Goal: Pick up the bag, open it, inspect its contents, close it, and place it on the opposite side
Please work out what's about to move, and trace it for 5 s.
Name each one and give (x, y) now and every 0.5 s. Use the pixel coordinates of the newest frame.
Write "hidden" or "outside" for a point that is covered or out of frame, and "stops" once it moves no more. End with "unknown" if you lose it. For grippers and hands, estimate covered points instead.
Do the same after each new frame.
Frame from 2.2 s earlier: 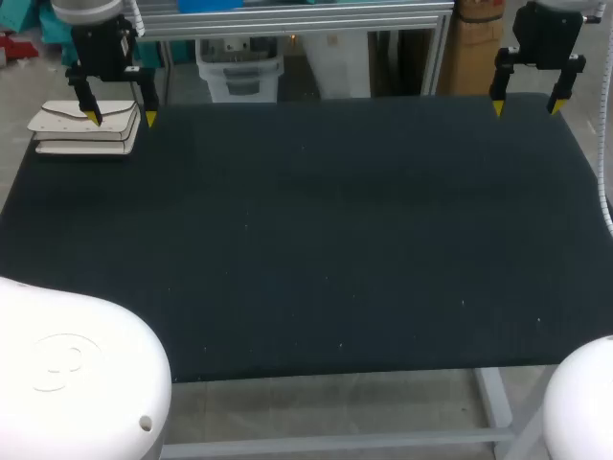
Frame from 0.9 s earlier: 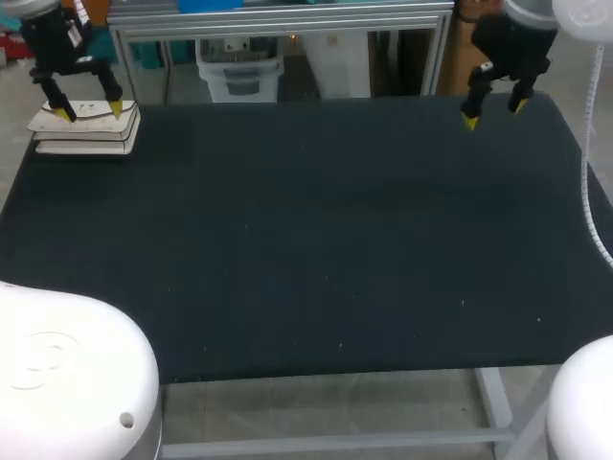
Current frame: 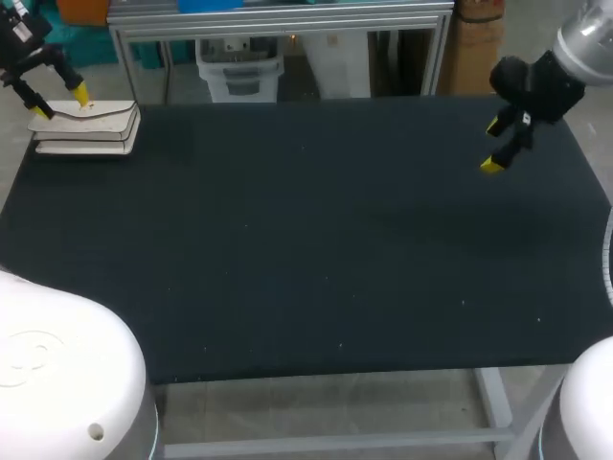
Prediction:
white flap purse: (85, 127) (85, 127) (85, 127) (85, 127) (85, 127) (85, 127) (85, 127) (95, 136) (106, 149) (113, 164) (119, 179)
robot's left gripper: (64, 104) (54, 109) (27, 108) (15, 114) (23, 116) (31, 116) (40, 119) (46, 125) (54, 122) (71, 145) (61, 131)
robot's right gripper: (492, 146) (482, 155) (468, 166) (460, 172) (457, 176) (456, 178) stops

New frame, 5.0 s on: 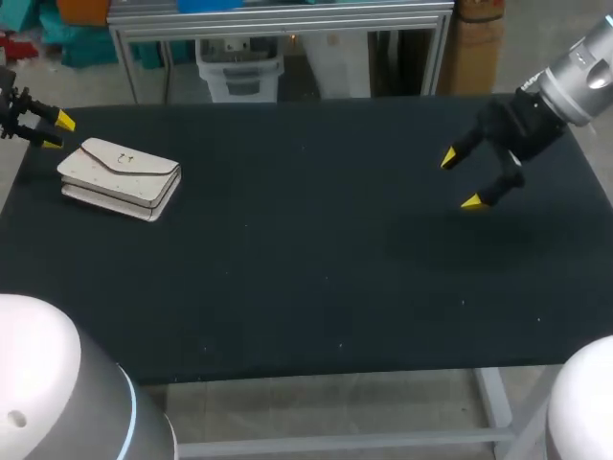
white flap purse: (119, 179) (118, 185) (118, 185) (118, 185) (118, 185) (121, 184) (127, 182) (154, 172) (166, 178) (178, 184) (193, 189)
robot's left gripper: (61, 131) (50, 114) (43, 121) (48, 139) (61, 160) (69, 168) (80, 165) (109, 151) (138, 165) (140, 167) (144, 166)
robot's right gripper: (458, 181) (458, 181) (441, 202) stops

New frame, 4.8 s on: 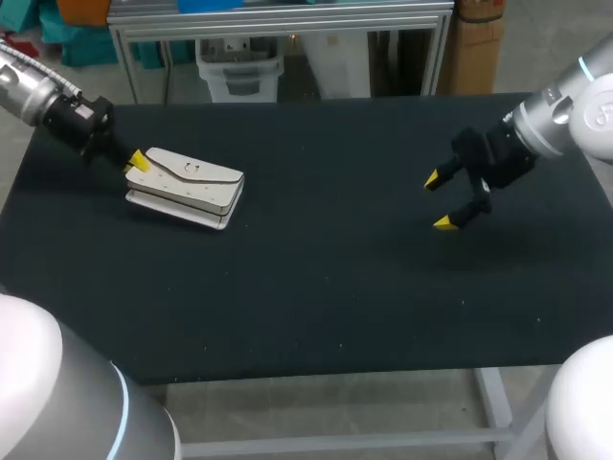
white flap purse: (185, 188) (205, 190) (245, 197) (268, 209) (272, 211) (272, 211) (272, 211) (294, 218) (308, 220) (314, 219) (313, 219)
robot's left gripper: (140, 167) (159, 173) (199, 182) (222, 199) (228, 200) (219, 199) (223, 208) (243, 215) (257, 219) (264, 216) (238, 199)

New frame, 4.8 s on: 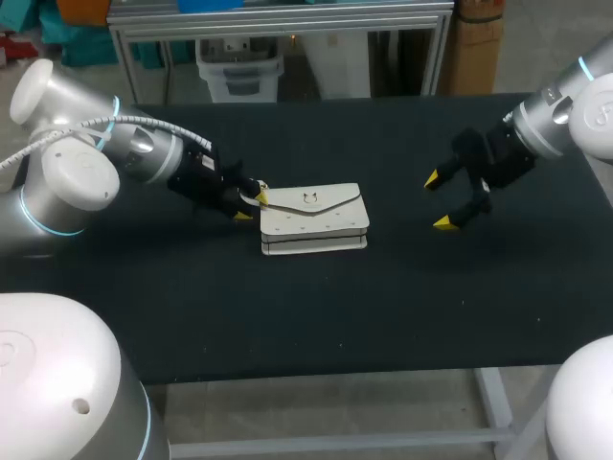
robot's left gripper: (253, 204) (221, 189) (219, 182) (222, 178) (226, 175) (232, 176) (238, 179) (239, 180) (245, 186) (251, 188) (252, 189)
robot's right gripper: (437, 202) (437, 202) (426, 197) (410, 190) (397, 198) (388, 201) (364, 210) (354, 219) (355, 218) (350, 217) (349, 216)

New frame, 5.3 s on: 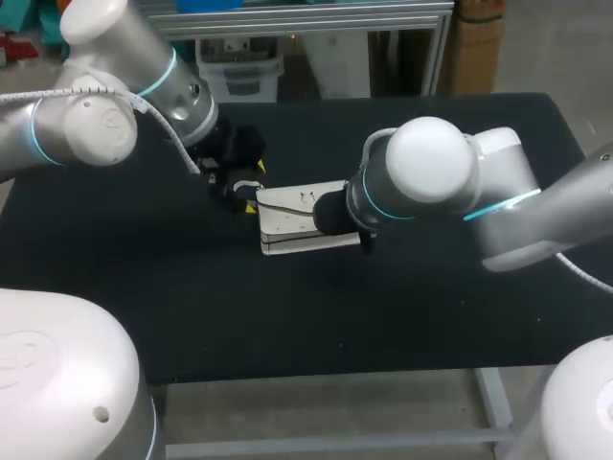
white flap purse: (310, 218) (302, 221) (301, 221) stops
robot's left gripper: (254, 187) (256, 186) (250, 191) (252, 190) (255, 189) (266, 200) (274, 207) (281, 210) (285, 207) (280, 194) (267, 178)
robot's right gripper: (348, 219) (337, 228) stops

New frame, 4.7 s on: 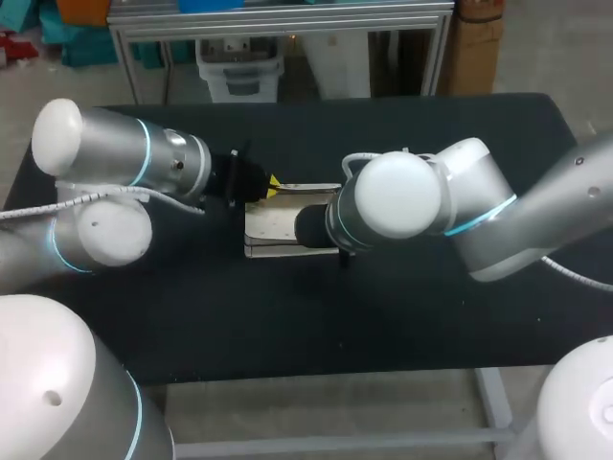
white flap purse: (297, 219) (298, 220) (298, 220) (298, 220) (298, 219) (296, 216) (292, 205) (287, 197) (284, 185) (281, 179) (281, 178)
robot's left gripper: (273, 185) (266, 180) (267, 185) (276, 186) (278, 184) (280, 179) (274, 159) (273, 153) (267, 140) (256, 133) (256, 133)
robot's right gripper: (333, 231) (334, 232) (334, 232) (334, 232) (334, 232) (334, 232) (334, 231) (333, 224) (337, 196) (341, 175) (344, 169)

